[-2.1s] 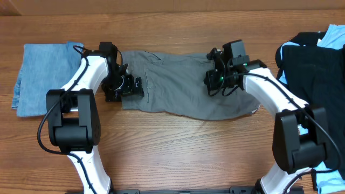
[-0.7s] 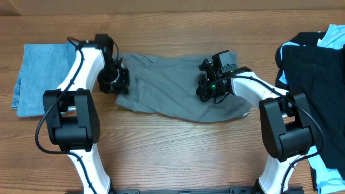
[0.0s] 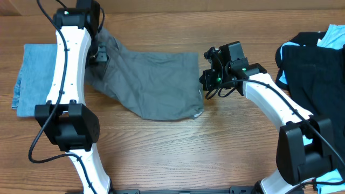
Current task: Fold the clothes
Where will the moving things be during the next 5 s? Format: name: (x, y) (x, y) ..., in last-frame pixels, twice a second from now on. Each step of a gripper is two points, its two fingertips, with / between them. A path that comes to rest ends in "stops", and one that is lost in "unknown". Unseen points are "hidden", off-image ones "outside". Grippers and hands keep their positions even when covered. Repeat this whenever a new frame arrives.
gray shorts: (148, 82) (154, 82) (148, 82) (157, 82) (166, 85) (174, 87) (180, 90) (179, 92) (177, 93) (176, 95) (174, 96)
robot's left gripper: (90, 65)/(91, 65) (113, 61)/(114, 62) (99, 63)/(101, 63) (106, 82)/(108, 82) (130, 88)/(132, 88) (116, 114)/(132, 109) (111, 115)/(131, 103) (128, 99)/(128, 99) (125, 101)/(125, 101) (116, 100)/(116, 100) (117, 101)/(117, 101)
robot's right gripper: (200, 81)/(200, 81) (191, 78)/(192, 78) (174, 89)/(174, 89) (186, 93)/(186, 93) (220, 85)/(220, 85) (220, 85)/(220, 85) (220, 85)/(220, 85) (220, 86)/(220, 86) (192, 78)/(192, 78) (165, 112)/(165, 112) (157, 116)/(157, 116)

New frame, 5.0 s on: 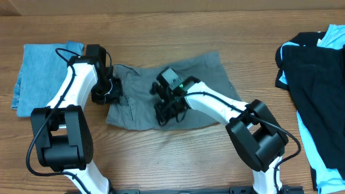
gray shorts: (174, 96) (174, 96) (173, 96) (173, 96) (173, 96) (173, 96) (172, 96) (163, 90) (156, 86) (162, 86) (168, 85)
robot's left gripper: (117, 101)/(117, 101) (115, 101)/(116, 101) (115, 101)/(115, 101) (114, 101)/(115, 101) (114, 102)/(115, 101) (114, 102)/(115, 101) (114, 101)/(115, 101) (106, 81)/(108, 81) (105, 67)/(106, 67) (130, 67)/(131, 67) (150, 64)/(151, 64)
robot's right gripper: (157, 116)/(157, 116) (161, 109)/(161, 109) (161, 95)/(161, 95) (163, 98)/(163, 98) (162, 84)/(162, 84) (155, 77)/(155, 77) (153, 80)/(153, 80) (177, 65)/(177, 65) (200, 84)/(200, 84) (197, 90)/(197, 90) (196, 90)/(196, 90)

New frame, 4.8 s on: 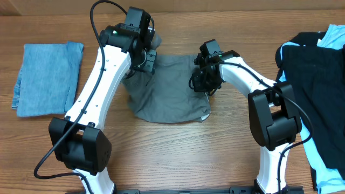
gray shorts: (167, 85) (170, 86) (173, 86) (175, 86) (176, 85) (176, 85) (177, 86) (178, 88) (180, 91) (182, 93) (183, 94)
robot's left gripper: (143, 65)/(144, 65) (164, 74)/(165, 74) (169, 72)/(170, 72) (176, 72)/(181, 72) (178, 57)/(197, 58) (144, 59)/(160, 58) (149, 71)/(165, 69) (151, 69)/(166, 68) (155, 61)/(169, 60) (174, 85)/(184, 84) (181, 96)/(190, 97)
robot's right gripper: (196, 90)/(196, 90) (194, 90)/(194, 90) (200, 84)/(200, 84) (213, 83)/(213, 83) (218, 80)/(218, 80) (178, 71)/(178, 71) (183, 97)/(183, 97) (189, 106)/(189, 106) (190, 87)/(193, 86) (205, 73)/(205, 73) (208, 73)/(208, 73)

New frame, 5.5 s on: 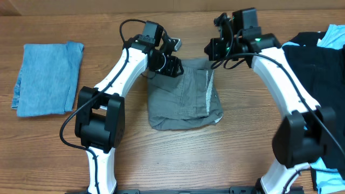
gray shorts: (183, 95) (183, 95) (183, 95) (183, 95) (183, 95) (183, 95) (184, 95) (187, 96) (189, 96) (192, 96) (192, 96)
robot's left gripper: (175, 69)/(183, 71) (167, 67)/(167, 67) (156, 53)/(160, 53) (157, 74)/(159, 74) (157, 76)/(160, 76) (155, 77)/(169, 76) (156, 58)/(171, 57) (146, 64)/(162, 64) (140, 66)/(157, 67) (139, 65)/(157, 66) (173, 96)/(173, 96)
robot's right gripper: (205, 52)/(205, 52) (198, 76)/(199, 76) (205, 68)/(205, 68) (204, 98)/(204, 98) (205, 119)/(205, 119) (206, 91)/(209, 91) (202, 97)/(209, 97) (199, 98)/(204, 98) (209, 99)/(209, 99) (222, 83)/(228, 83) (207, 81)/(207, 81)

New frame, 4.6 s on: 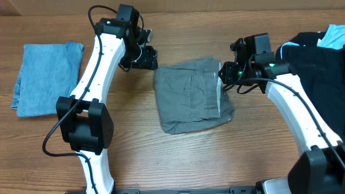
robot's left gripper: (141, 66)/(157, 67) (175, 102)/(175, 102) (176, 117)/(176, 117) (197, 114)/(197, 114) (207, 124)/(207, 124) (222, 121)/(222, 121) (198, 104)/(198, 104) (183, 96)/(184, 96) (163, 83)/(164, 83) (147, 107)/(156, 105) (149, 113)/(164, 109)
robot's right gripper: (219, 76)/(224, 76) (205, 83)/(205, 83) (201, 88)/(202, 88) (200, 88)/(200, 88) (201, 89)/(201, 89) (201, 89)/(201, 89) (214, 78)/(215, 78) (216, 113)/(216, 113) (210, 70)/(211, 70) (198, 70)/(199, 70) (198, 63)/(198, 63)

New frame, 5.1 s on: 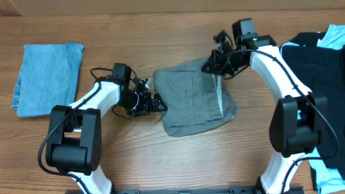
gray shorts: (194, 98) (194, 98) (194, 98) (185, 88) (176, 78) (156, 67) (98, 52) (39, 37) (55, 61) (58, 64) (51, 64)
folded blue denim garment: (47, 79) (47, 79) (47, 79) (47, 79) (47, 79) (47, 79) (47, 79) (47, 79) (47, 79) (49, 83) (49, 88)
robot's left gripper: (151, 113)/(167, 109) (160, 114)/(177, 111) (161, 114)/(180, 110) (177, 109)/(182, 107) (171, 112)/(172, 112) (141, 68)/(142, 68) (62, 34)/(63, 33) (12, 23)/(13, 22) (50, 52)/(51, 51) (65, 88)/(65, 87) (29, 41)/(31, 40)
robot's right gripper: (203, 71)/(203, 71) (209, 95)/(209, 95) (208, 99)/(208, 99) (208, 99)/(208, 99) (208, 94)/(208, 94) (232, 76)/(232, 76) (234, 87)/(234, 87) stops

